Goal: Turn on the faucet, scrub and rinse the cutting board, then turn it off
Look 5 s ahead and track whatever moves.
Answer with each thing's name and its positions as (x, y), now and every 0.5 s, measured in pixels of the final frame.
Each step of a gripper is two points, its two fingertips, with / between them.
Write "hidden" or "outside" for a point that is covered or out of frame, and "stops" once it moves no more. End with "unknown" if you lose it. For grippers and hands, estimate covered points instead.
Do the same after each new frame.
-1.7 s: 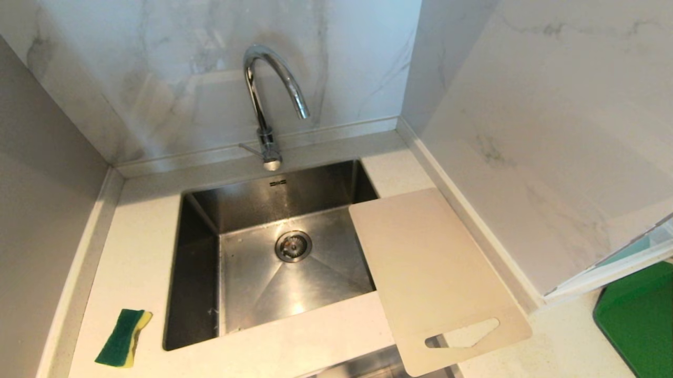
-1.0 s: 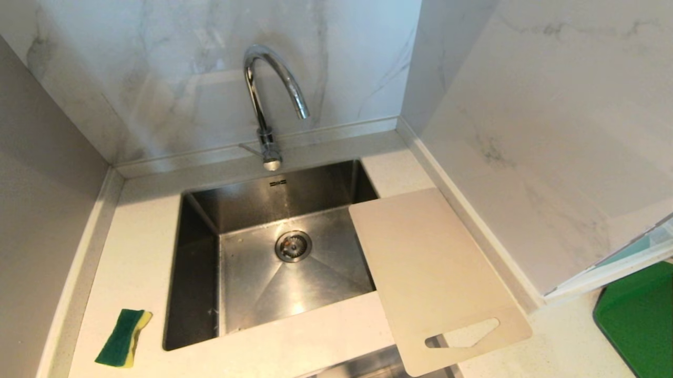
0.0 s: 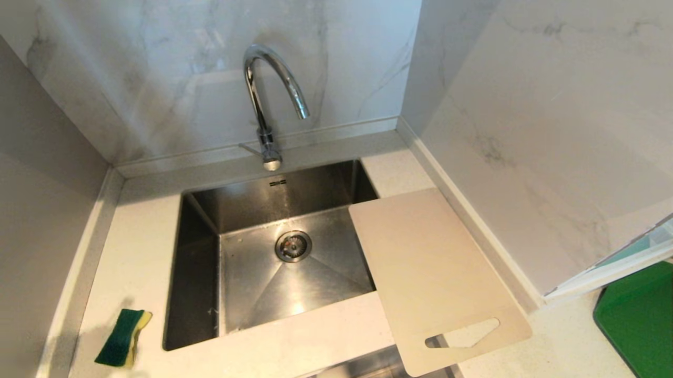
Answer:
robot's left gripper: outside outside (121, 117)/(122, 118) (187, 143)/(188, 143) (217, 149)/(218, 149) (228, 151)/(229, 151) (221, 150)/(244, 149) (215, 144)/(253, 138) (211, 152)/(253, 141) (203, 158)/(245, 143) (199, 163)/(239, 147)

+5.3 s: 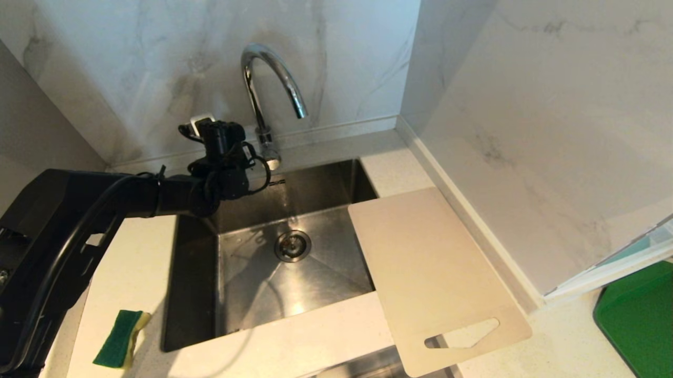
robot's left gripper: (198, 165)/(238, 150) (202, 171)/(243, 157) (203, 183)/(243, 167) (205, 182)/(245, 165) (204, 165)/(245, 146) (184, 136)/(229, 113) (150, 121)/(203, 97) (114, 190)/(125, 189) (76, 289)/(77, 289) (79, 346)/(80, 346) (85, 368)/(99, 368)

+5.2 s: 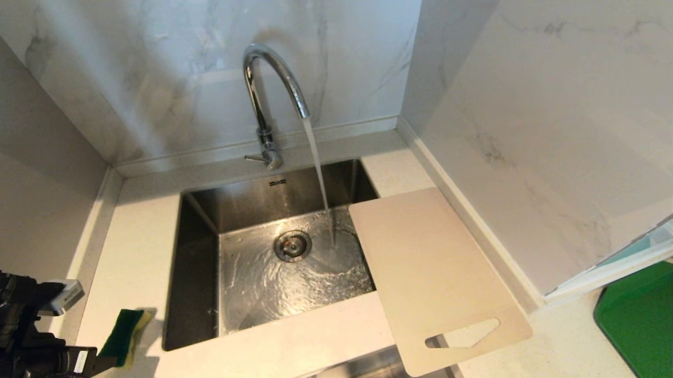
green and yellow sponge: (123, 338) (123, 338) (123, 338) (123, 338) (122, 338) (120, 338) (113, 329) (88, 301) (53, 287) (25, 318) (2, 350)
robot's left gripper: (80, 363)/(111, 364) (80, 347)/(129, 347) (84, 345)/(139, 343) (89, 341)/(145, 337) (101, 343)/(138, 340) (119, 343)/(121, 342) (115, 335)/(117, 335) (85, 307)/(87, 307) (45, 281)/(48, 281) outside outside

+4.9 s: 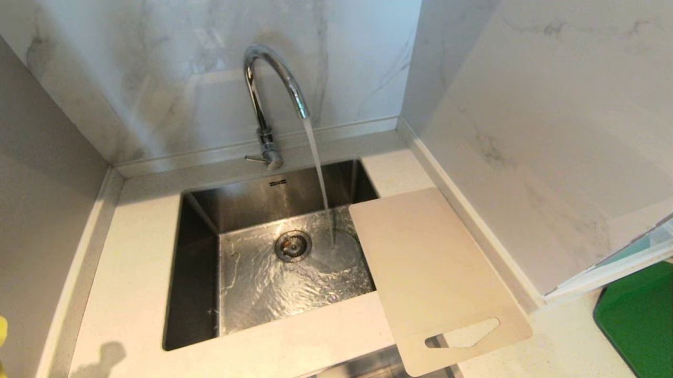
green and yellow sponge: (1, 345) (6, 368) (4, 370) hidden hidden hidden hidden hidden hidden hidden hidden

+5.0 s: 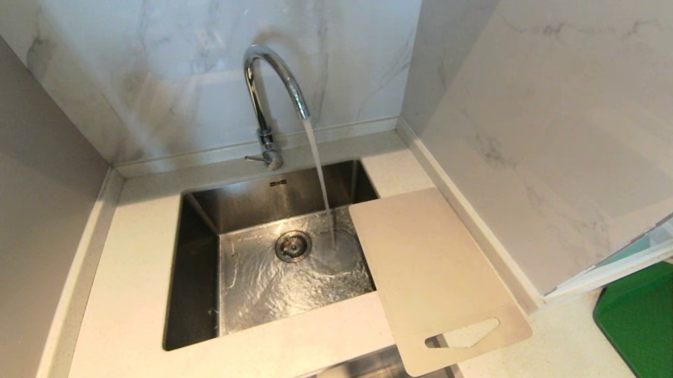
robot's right gripper: outside outside outside (592, 269)/(593, 268) (559, 316)/(560, 315) (523, 328)/(524, 328) (493, 350)/(494, 351) (475, 356)/(476, 357) (456, 352)/(476, 371) (445, 354)/outside (438, 352)/outside

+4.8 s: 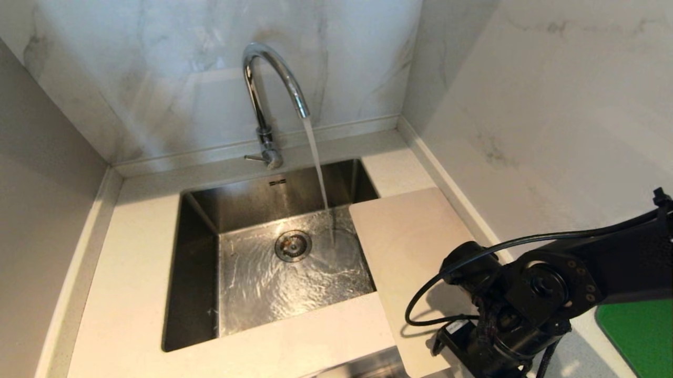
beige cutting board: (433, 279) (433, 279) (433, 279) (433, 279) (433, 279) (433, 279) (431, 281) (426, 284) (412, 287) (407, 289) (403, 291)
robot's right gripper: (441, 356)/outside (442, 346)/outside (442, 346)/outside (439, 345)/outside (437, 351)/outside (434, 354)/outside (430, 356)/outside (430, 362)/outside stops

